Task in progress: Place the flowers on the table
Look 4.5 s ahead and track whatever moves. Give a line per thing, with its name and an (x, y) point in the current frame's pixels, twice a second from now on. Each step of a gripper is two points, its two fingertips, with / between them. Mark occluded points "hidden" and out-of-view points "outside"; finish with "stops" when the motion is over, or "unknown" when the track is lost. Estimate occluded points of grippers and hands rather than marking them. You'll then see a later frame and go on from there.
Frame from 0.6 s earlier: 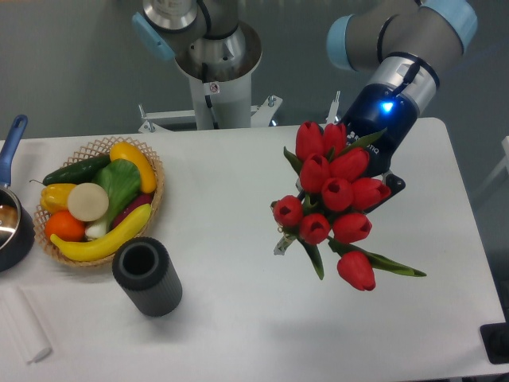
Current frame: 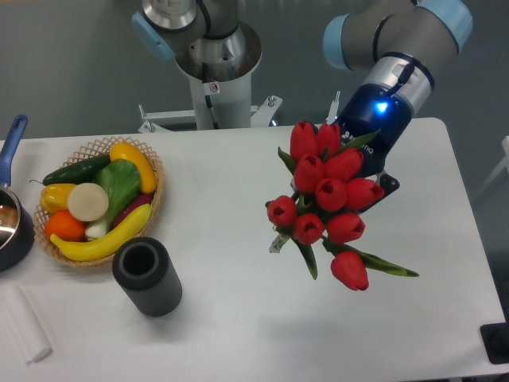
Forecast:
red tulip bouquet: (324, 204) (326, 212) (328, 221) (293, 250) (278, 266) (270, 272) (260, 277) (251, 272) stops
gripper: (320, 231)/(289, 209) (333, 233)/(300, 214) (345, 234)/(313, 223) (303, 264)/(279, 251) (298, 271)/(277, 257) (289, 271)/(271, 257) (279, 279)/(260, 262) (283, 282)/(258, 260) (312, 273)/(272, 240) (352, 199)/(318, 162)

